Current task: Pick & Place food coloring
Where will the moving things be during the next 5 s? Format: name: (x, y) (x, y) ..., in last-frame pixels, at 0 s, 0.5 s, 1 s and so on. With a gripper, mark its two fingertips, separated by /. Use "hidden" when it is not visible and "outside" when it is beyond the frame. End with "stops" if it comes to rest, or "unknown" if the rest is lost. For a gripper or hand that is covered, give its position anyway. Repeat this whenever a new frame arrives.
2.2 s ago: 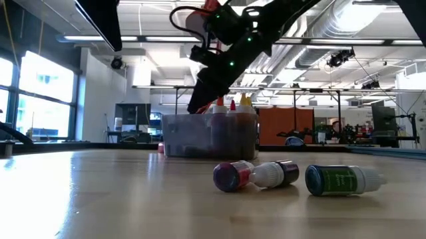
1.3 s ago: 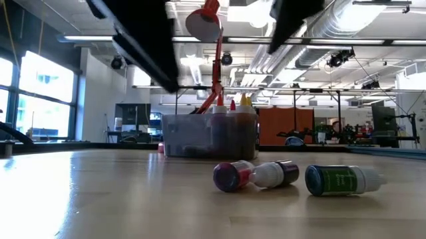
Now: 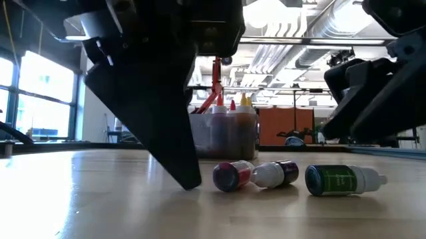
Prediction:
red food coloring bottle: (235, 175) (235, 175) (238, 174) (242, 168) (250, 168) (253, 168) (252, 168) (248, 168) (244, 168) (240, 167) (238, 167)
purple food coloring bottle: (275, 174) (275, 174) (281, 173) (290, 173) stops
robot's left gripper: (192, 180)/(193, 183) (200, 188)/(206, 187) (233, 173)/(254, 170) (223, 172)/(231, 178) (225, 169)/(231, 176) (241, 123)/(237, 130) (253, 155)/(234, 169) (256, 168)/(239, 183) (252, 167)/(226, 184) (252, 169)/(222, 183) (236, 170)/(219, 175)
robot's right gripper: (354, 131)/(326, 130) (357, 146)/(329, 140) (365, 149)/(334, 142) (366, 151)/(335, 144) (369, 153)/(337, 146) (385, 160)/(347, 153) (387, 167)/(349, 158) (389, 169)/(351, 160) stops

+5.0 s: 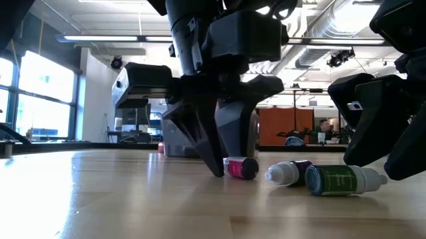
red food coloring bottle: (238, 167) (252, 165) (254, 165) (231, 142) (207, 118) (193, 104) hidden hidden hidden hidden hidden
robot's left gripper: (236, 170)/(219, 175) (241, 165)/(232, 169) (235, 165)/(233, 166) (212, 162)/(210, 164) (182, 95)/(181, 96) (185, 108)/(184, 111) (185, 104)/(184, 108) (179, 89)/(181, 89) (245, 75)/(258, 66) (234, 107)/(245, 100) (237, 105)/(248, 97)
robot's right gripper: (390, 169)/(352, 161) (390, 169)/(352, 161) (390, 170)/(352, 161) (390, 170)/(352, 161) (390, 170)/(352, 161) (381, 166)/(346, 159) (336, 171)/(308, 165) (351, 140)/(314, 136) (398, 134)/(346, 136) (385, 196)/(332, 176) (352, 194)/(327, 181)

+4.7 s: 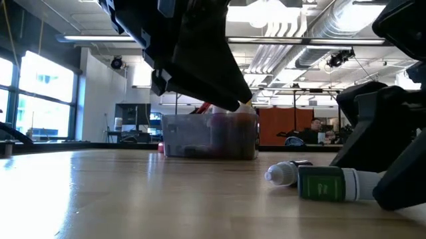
green food coloring bottle: (347, 185) (331, 181) (257, 102) (206, 70) hidden hidden hidden hidden hidden hidden hidden
robot's left gripper: (236, 106)/(247, 98) (238, 103)/(249, 95) (210, 54)/(216, 49) outside outside outside (148, 49)/(149, 48) (219, 115)/(227, 109) (254, 141)/(265, 138) (269, 160)/(282, 162) (266, 177)/(280, 183)
robot's right gripper: (374, 198)/(330, 177) (340, 193)/(326, 185) (305, 108)/(297, 108) (207, 67)/(208, 68) (206, 106)/(206, 106) (207, 94)/(207, 94) outside/(233, 5) (346, 37)/(327, 48) (337, 146)/(321, 148) (313, 177)/(296, 170) (308, 179)/(291, 170)

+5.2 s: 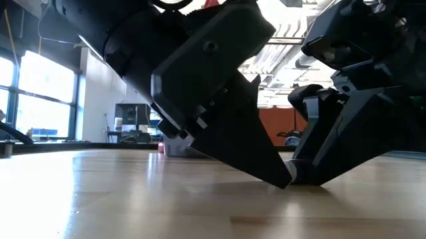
purple food coloring bottle: (288, 172) (290, 170) (259, 121) hidden hidden hidden hidden hidden hidden hidden hidden
robot's left gripper: (267, 176)/(280, 182) (270, 177)/(276, 181) (252, 163)/(254, 166) (196, 46)/(197, 48) (191, 102)/(195, 105) (183, 83)/(186, 83) outside (132, 49)/(135, 50) (122, 50)/(121, 46) (108, 48)/(105, 43) (107, 57)/(103, 53)
robot's right gripper: (309, 179)/(292, 170) (295, 168)/(282, 161) (299, 74)/(285, 74) outside outside outside outside outside outside/(362, 9) (370, 11)/(361, 18) (371, 14)/(361, 22)

